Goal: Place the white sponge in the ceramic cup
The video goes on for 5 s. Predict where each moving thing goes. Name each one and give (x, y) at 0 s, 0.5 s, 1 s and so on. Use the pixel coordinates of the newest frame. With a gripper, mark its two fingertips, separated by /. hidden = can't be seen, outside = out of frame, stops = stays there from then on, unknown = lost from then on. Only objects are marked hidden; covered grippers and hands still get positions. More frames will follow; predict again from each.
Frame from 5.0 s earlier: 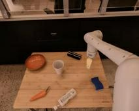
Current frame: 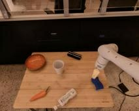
robot's right gripper: (92, 79)/(96, 69) (91, 80)/(96, 70) (91, 81)/(96, 71) (91, 81)/(95, 71) (91, 82)/(95, 71) (90, 81)/(94, 70) (90, 82)/(94, 71) (90, 82)/(94, 71) (90, 81)/(93, 70) stops

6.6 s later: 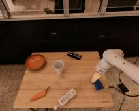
blue sponge: (97, 83) (97, 83) (97, 82) (97, 82) (97, 81) (97, 81) (97, 81) (97, 80) (97, 79) stops
robot's right gripper: (91, 82)/(93, 70) (96, 86)/(100, 75) (96, 89)/(101, 78) (94, 90)/(100, 79) (94, 87)/(98, 79) (94, 83)/(97, 79) (93, 80)/(96, 75) (92, 83)/(97, 72) (91, 83)/(96, 72) (89, 78)/(92, 71) (88, 81)/(93, 70)

